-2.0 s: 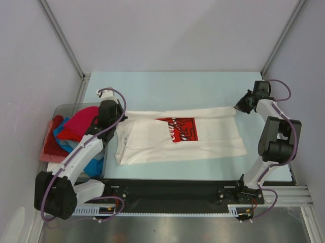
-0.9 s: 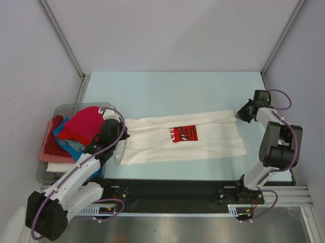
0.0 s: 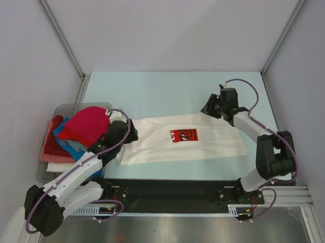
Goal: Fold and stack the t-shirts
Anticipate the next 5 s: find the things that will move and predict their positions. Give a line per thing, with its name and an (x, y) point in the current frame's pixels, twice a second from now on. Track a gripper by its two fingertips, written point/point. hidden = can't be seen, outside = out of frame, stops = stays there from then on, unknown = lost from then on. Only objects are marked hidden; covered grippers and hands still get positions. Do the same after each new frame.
robot's left gripper: (125, 133)/(136, 131) (125, 124)/(134, 120) (129, 124)/(135, 121) (128, 125)/(134, 121) (127, 124)/(133, 120) (126, 123)/(132, 120) (126, 123)/(132, 120) (125, 123)/(131, 120) (123, 119)/(134, 114) (121, 141)/(133, 135) (127, 148)/(137, 144)
robot's right gripper: (201, 111)/(206, 113) (157, 111)/(162, 111) (145, 120)/(150, 119) (140, 121)/(141, 121) (145, 128)/(145, 128) (150, 140)/(150, 140) (157, 150)/(157, 150) (161, 154)/(163, 154) (161, 150)/(165, 149) (160, 154)/(164, 154) (163, 154)/(163, 154)

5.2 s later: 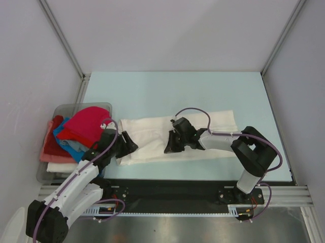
robot's left gripper: (128, 150)/(137, 146) (132, 155)/(138, 152) (135, 159)/(137, 158) (139, 160)/(139, 160) (139, 162)/(140, 162) (134, 163)/(141, 159) (137, 163)/(139, 162) (139, 162)/(139, 162) (141, 167)/(141, 167) (137, 162)/(137, 162) (139, 163)/(139, 163)
robot's right gripper: (165, 152)/(165, 152) (165, 153)/(165, 153) (166, 152)/(166, 152) (170, 151)/(170, 151) (168, 155)/(169, 155) (169, 154)/(173, 154) (168, 154)/(171, 154) stops

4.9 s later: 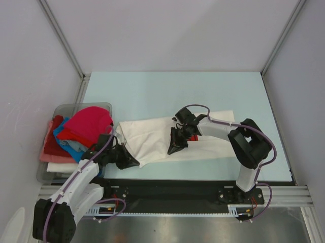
robot's left gripper: (139, 163)/(139, 163) (134, 164)/(138, 161) (124, 146)/(133, 142) (144, 130)/(152, 127) (178, 116)/(186, 116) (177, 122)/(184, 122) (178, 134)/(179, 134) (178, 138)/(180, 138) (148, 129)/(154, 128) (132, 141)/(141, 137) (129, 140)/(138, 136)
robot's right gripper: (169, 153)/(169, 153) (170, 154)/(172, 154) (176, 141)/(177, 141) (196, 122)/(200, 123) (211, 123)/(214, 124) (212, 135)/(214, 136) (214, 121)/(216, 122) (214, 129)/(216, 130) (220, 127)/(224, 129) (224, 124)/(231, 127) (230, 116)/(241, 121)

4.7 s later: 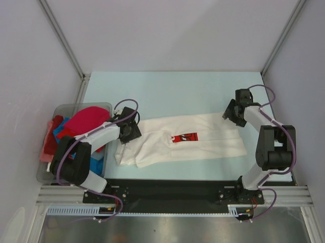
white t-shirt with red print: (180, 139) (180, 138) (176, 137) (172, 137) (171, 138) (171, 138) (171, 138) (176, 131) (183, 127) (189, 125) (190, 125)
robot's left gripper: (129, 141)/(138, 137) (130, 139)/(138, 135) (139, 126)/(147, 123) (150, 100)/(156, 97) (138, 95)/(149, 90) (132, 121)/(142, 116) (137, 128)/(145, 123) (138, 126)/(147, 121) (144, 122)/(154, 118) (162, 138)/(172, 137) (170, 148)/(178, 147)
robot's right gripper: (226, 119)/(237, 124) (229, 120)/(238, 125) (220, 133)/(223, 135) (199, 155)/(206, 157) (199, 124)/(207, 126) (176, 100)/(182, 101) (169, 105)/(173, 106) (177, 102)/(177, 102) (203, 95)/(207, 100) (209, 118)/(216, 123) (205, 138)/(213, 142)

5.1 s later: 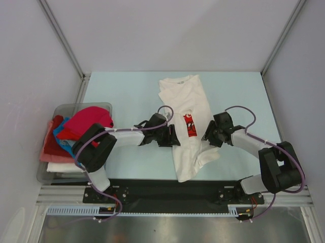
white t-shirt with red print: (189, 125) (185, 125) (183, 125) (183, 125) (183, 125) (184, 125) (184, 127) (184, 127) (185, 117) (185, 110) (185, 109)
robot's left gripper: (172, 145)/(180, 144) (168, 138)/(168, 138) (151, 142)/(159, 140) (151, 156)/(158, 156) (150, 162)/(157, 162) (149, 169)/(156, 169) (158, 173)/(158, 173) (164, 168)/(164, 168) (169, 134)/(169, 134) (166, 115)/(166, 115) (165, 107)/(165, 107)
robot's right gripper: (202, 139)/(210, 143) (197, 140)/(205, 144) (199, 141)/(209, 145) (209, 163)/(216, 166) (207, 161)/(213, 163) (208, 168)/(208, 168) (211, 175)/(211, 175) (207, 163)/(207, 163) (214, 136)/(214, 136) (211, 112)/(211, 112) (208, 106)/(208, 106)

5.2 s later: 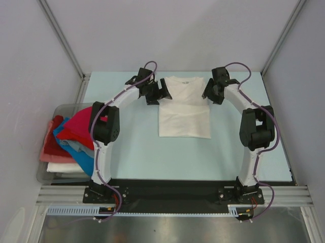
white t-shirt with red print: (185, 108) (185, 108) (185, 108) (185, 108) (184, 109) (181, 116) (179, 125) (180, 121) (180, 120) (179, 118) (179, 117)
robot's left gripper: (160, 104)/(171, 99) (153, 120)/(165, 117) (156, 137)/(166, 135) (159, 137)/(164, 136) (161, 135)/(161, 135) (156, 141)/(156, 141) (153, 147)/(153, 147) (154, 131)/(154, 131) (154, 120)/(154, 120) (155, 108)/(155, 108) (147, 100)/(157, 96)
robot's right gripper: (205, 98)/(213, 102) (209, 122)/(217, 126) (207, 134)/(213, 137) (208, 135)/(208, 135) (209, 134)/(209, 134) (211, 137)/(211, 137) (213, 140)/(213, 140) (212, 124)/(212, 124) (209, 110)/(209, 110) (206, 99)/(206, 99) (202, 91)/(210, 95)

